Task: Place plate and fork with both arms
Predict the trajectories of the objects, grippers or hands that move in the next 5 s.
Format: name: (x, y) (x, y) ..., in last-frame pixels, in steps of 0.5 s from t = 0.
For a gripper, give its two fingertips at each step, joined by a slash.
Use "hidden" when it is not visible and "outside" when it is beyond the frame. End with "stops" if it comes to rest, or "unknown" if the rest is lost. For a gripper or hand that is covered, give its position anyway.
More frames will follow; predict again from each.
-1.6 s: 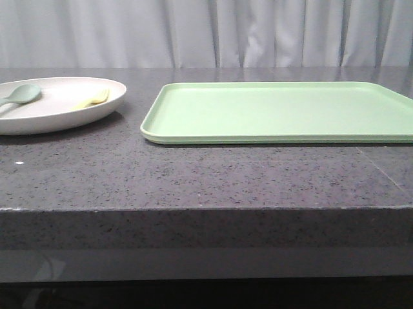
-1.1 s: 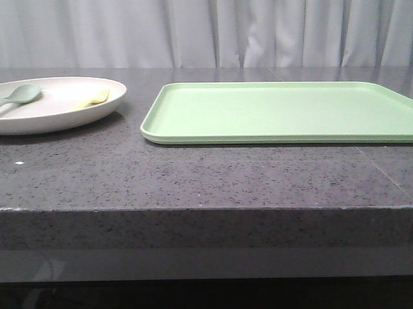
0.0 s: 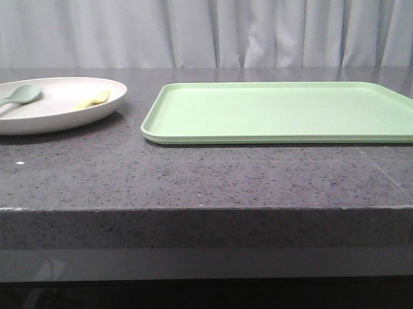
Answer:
pale pink plate: (39, 105) (39, 105) (39, 105) (39, 105) (39, 105) (39, 105) (39, 105) (39, 105) (39, 105) (41, 103) (67, 80)
yellow fork: (88, 102) (88, 102) (88, 102) (88, 102) (88, 102) (88, 102) (88, 102) (88, 102) (88, 102) (90, 100) (117, 74)
grey-green spoon: (13, 98) (13, 98) (13, 98) (13, 98) (13, 98) (13, 98) (13, 98) (13, 98) (13, 98) (16, 94) (38, 77)

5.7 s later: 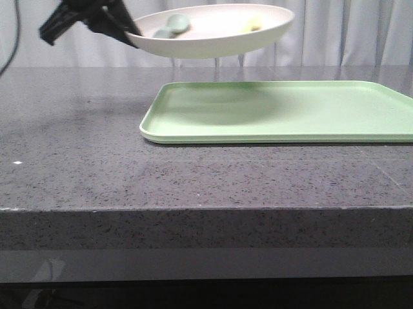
pale pink plate: (210, 31) (266, 68) (301, 94) (303, 100) stops
yellow fork: (250, 27) (301, 68) (332, 97) (334, 102) stops
grey-green spoon: (170, 28) (220, 64) (250, 88) (253, 93) stops
robot's left gripper: (134, 42)/(136, 41) (195, 83)/(197, 82) (218, 102)/(220, 101) (213, 106)/(227, 96) (156, 18)/(181, 15) outside outside stops
robot's right gripper: outside outside outside outside outside outside outside outside (369, 3)/(400, 10) (344, 60)/(373, 62) (319, 79)/(345, 80)

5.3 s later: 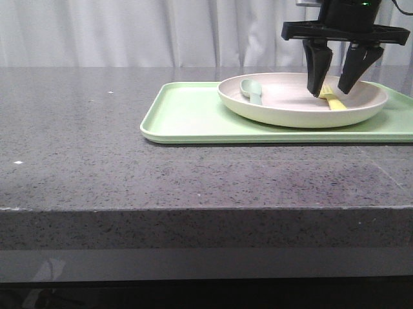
yellow fork: (334, 102) (334, 102) (333, 101) (331, 101) (352, 100) (378, 99) (404, 99) (406, 106) (405, 109) stops
robot's right gripper: (320, 83)/(346, 84) (319, 91)/(345, 92) (323, 93)/(336, 94) (323, 93)/(333, 94) (363, 32)/(374, 33) (411, 64)/outside (403, 95)/outside (402, 99)/outside (395, 99)/outside (397, 83)/outside (405, 9)/outside

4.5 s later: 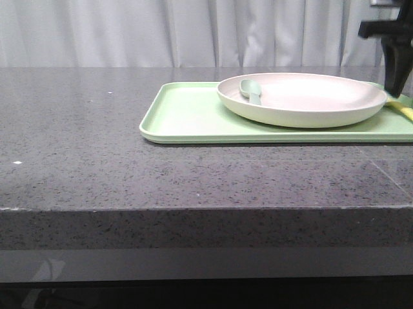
robot's right gripper: (396, 86)/outside (404, 12)/outside outside outside stops

